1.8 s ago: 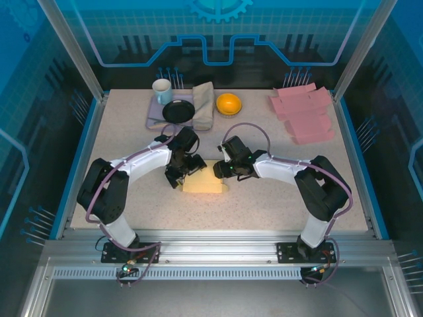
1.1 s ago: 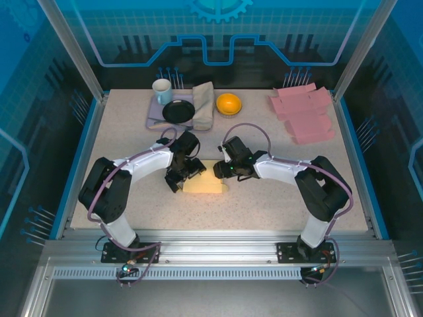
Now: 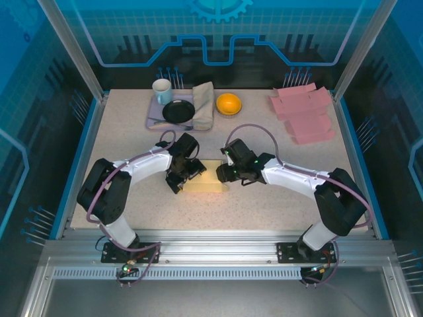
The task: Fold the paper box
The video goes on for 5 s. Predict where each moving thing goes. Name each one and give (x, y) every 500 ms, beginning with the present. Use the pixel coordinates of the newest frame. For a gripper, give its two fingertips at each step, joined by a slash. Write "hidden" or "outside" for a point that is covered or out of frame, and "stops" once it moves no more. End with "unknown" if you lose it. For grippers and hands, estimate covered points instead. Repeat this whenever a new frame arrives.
robot's right gripper: (221, 174)/(230, 172) (217, 186)/(226, 183) (214, 191)/(223, 190) (215, 192)/(223, 191) (215, 192)/(223, 190) (220, 185)/(227, 184) stops

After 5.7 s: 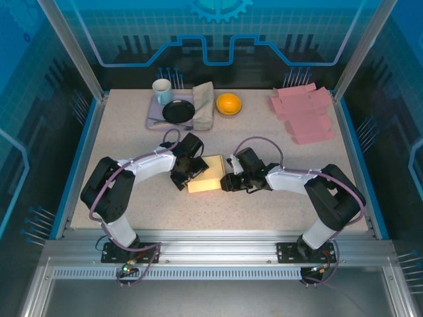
robot's right gripper: (222, 186)/(228, 185) (223, 186)/(228, 186) (222, 185)/(227, 184) (222, 185)/(227, 184) (223, 186)/(227, 185) (223, 186)/(228, 184) (222, 184)/(227, 182) (220, 179)/(226, 175) (225, 174)/(232, 170) (232, 169)/(237, 169) (228, 172)/(229, 172)

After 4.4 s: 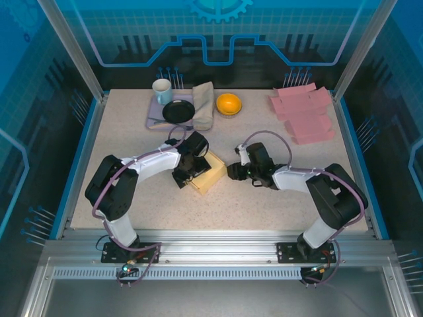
yellow paper box: (205, 172) (205, 172) (205, 172) (205, 172) (205, 172) (204, 171) (204, 170) (206, 171) (208, 172) (210, 171) (216, 168)
robot's left gripper: (186, 184)/(204, 173) (187, 183)/(205, 172) (190, 169)/(210, 159) (191, 153)/(210, 147) (201, 156)/(218, 151) (199, 153)/(217, 150) (196, 155)/(214, 151) (199, 156)/(217, 153) (205, 158)/(222, 157) stops
robot's right gripper: (229, 170)/(235, 168) (230, 172)/(231, 172) (226, 171)/(227, 172) (226, 172)/(227, 172) (226, 172)/(227, 173) (225, 172)/(226, 173) (225, 172)/(226, 172) (228, 169)/(229, 169) (227, 168)/(228, 169) (227, 167)/(228, 168) (229, 156)/(230, 157)

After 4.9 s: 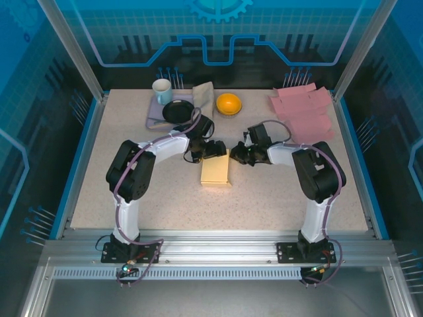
robot's left gripper: (207, 160)/(223, 156) (205, 161)/(222, 156) (197, 159)/(215, 153) (204, 182)/(223, 178) (205, 186)/(223, 181) (204, 188)/(223, 182) (201, 191)/(221, 184) (198, 190)/(218, 184) (192, 177)/(211, 170) (203, 189)/(222, 180) (201, 185)/(218, 176)
robot's right gripper: (229, 156)/(230, 157) (232, 157)/(233, 157) (240, 158)/(242, 158) (236, 179)/(237, 179) (235, 187)/(236, 187) (230, 187)/(232, 188) (224, 186)/(225, 187) (223, 187)/(225, 188) (229, 179)/(232, 179) (220, 139)/(225, 138) (216, 147)/(221, 146)

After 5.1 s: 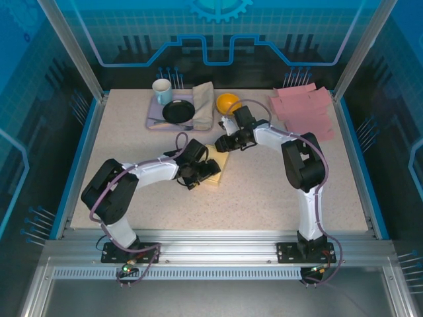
yellow paper box: (211, 164) (200, 160) (189, 155) (184, 153) (179, 150) stops
pink flat box blank: (303, 114) (303, 114) (303, 114) (303, 114) (303, 114) (303, 114) (303, 114) (303, 114) (303, 114) (291, 123) (276, 135)
robot's left gripper: (199, 183)/(216, 173) (185, 169)/(200, 158) (169, 151)/(184, 140) (154, 147)/(168, 135) (138, 119)/(155, 105) (149, 150)/(167, 139) (151, 164)/(169, 154) (152, 164)/(170, 154) stops
robot's right gripper: (216, 149)/(221, 148) (215, 156)/(220, 156) (201, 155)/(207, 155) (193, 150)/(199, 150) (217, 122)/(232, 119) (298, 112)/(314, 115) (298, 123)/(312, 126) (285, 128)/(298, 130) (279, 129)/(289, 127) (292, 131)/(293, 130) (292, 126)/(292, 126)

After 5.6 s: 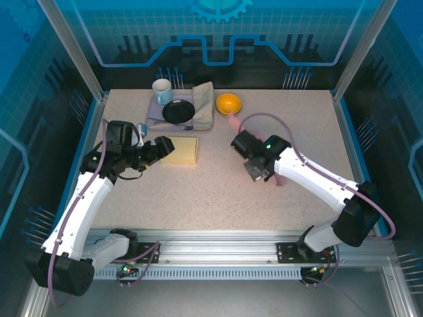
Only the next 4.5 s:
pink flat box blank: (257, 149) (249, 180) (250, 182) (250, 182) (251, 183) (247, 184) (245, 185) (243, 185) (237, 187) (232, 188)
robot's left gripper: (156, 159)/(173, 148) (156, 169)/(172, 157) (182, 180)/(199, 171) (204, 177)/(217, 172) (211, 168)/(217, 166) (210, 165)/(216, 164) (210, 164)/(216, 163) (207, 163)/(210, 162) (203, 162)/(204, 162) (204, 154)/(204, 154)
robot's right gripper: (263, 167)/(263, 167) (229, 200)/(236, 199) (250, 160)/(263, 159) (255, 162)/(268, 160) (247, 156)/(259, 154) (245, 157)/(256, 154) (244, 158)/(254, 155) (242, 159)/(252, 156) (239, 159)/(249, 157) (230, 155)/(237, 146)

